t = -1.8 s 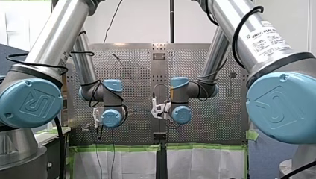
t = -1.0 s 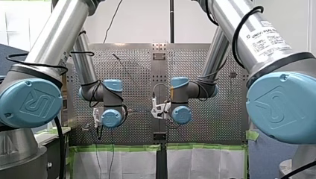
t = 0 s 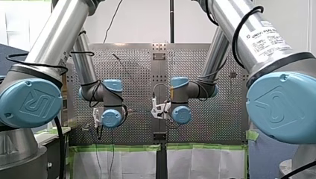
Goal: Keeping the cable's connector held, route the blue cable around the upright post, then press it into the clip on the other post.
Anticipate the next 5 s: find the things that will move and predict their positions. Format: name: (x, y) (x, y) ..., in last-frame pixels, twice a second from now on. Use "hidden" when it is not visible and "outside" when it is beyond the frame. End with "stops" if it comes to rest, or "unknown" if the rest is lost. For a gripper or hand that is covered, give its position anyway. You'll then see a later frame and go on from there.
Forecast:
blue cable with connector: (113, 138) (113, 138) (113, 139) (112, 139) (112, 139) (111, 137) (110, 135) (107, 132) (109, 124) (109, 118) (106, 114)
robot's left gripper: (124, 109) (124, 109) (124, 109) (124, 109) (124, 109) (122, 104) (122, 103) (119, 96) (119, 79) (117, 62) (116, 55)
robot's right gripper: (169, 105) (169, 105) (169, 105) (170, 115) (170, 119) (170, 119) (168, 116) (159, 92) (157, 70) (155, 57) (155, 55)

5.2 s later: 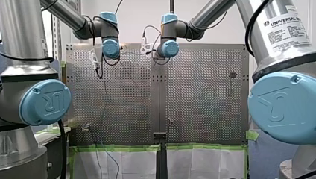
blue cable with connector: (105, 113) (106, 114) (107, 115) (100, 112) (91, 110) (82, 107) (90, 116) (104, 118) (112, 121) (117, 123) (120, 122)
robot's left gripper: (116, 53) (115, 43) (112, 36) (108, 41) (101, 49) (104, 53) (105, 57) (107, 60) (107, 62) (112, 69) (113, 72)
robot's right gripper: (155, 52) (156, 42) (155, 39) (151, 43) (151, 48) (152, 52) (154, 57) (153, 60) (153, 70) (152, 77) (152, 87)

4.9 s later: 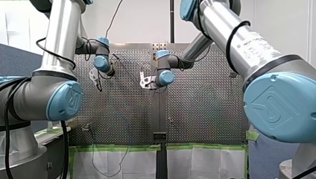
blue cable with connector: (119, 123) (120, 121) (123, 121) (124, 121) (122, 118) (121, 109) (123, 104) stops
robot's right gripper: (152, 85) (153, 96) (155, 109) (157, 120) (159, 135) (169, 154) (183, 159) (186, 159) (187, 155) (188, 145) (191, 136)

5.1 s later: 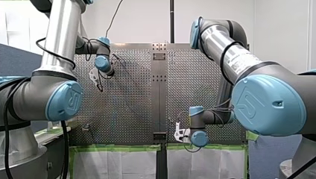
robot's left gripper: (112, 72) (113, 72) (113, 72) (113, 72) (112, 75) (110, 76) (108, 76) (106, 73) (107, 71) (108, 69) (107, 65)
robot's right gripper: (191, 134) (189, 121) (187, 120) (188, 127) stops

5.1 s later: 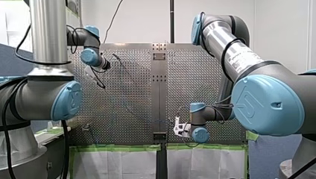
robot's left gripper: (108, 65) (108, 53) (112, 48) (111, 46) (108, 42) (106, 51) (106, 53) (104, 53) (104, 53) (105, 54) (115, 54)

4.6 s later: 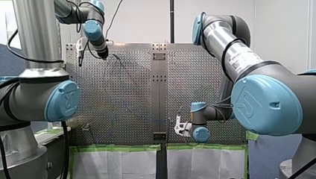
blue cable with connector: (112, 96) (112, 96) (112, 97) (113, 97) (113, 97) (113, 97) (113, 98) (114, 98) (114, 100) (116, 101) (117, 102)
robot's left gripper: (106, 54) (117, 55) (127, 62) (130, 61) (129, 64) (126, 67) (125, 68) (123, 73) (122, 81) (123, 88) (123, 97)

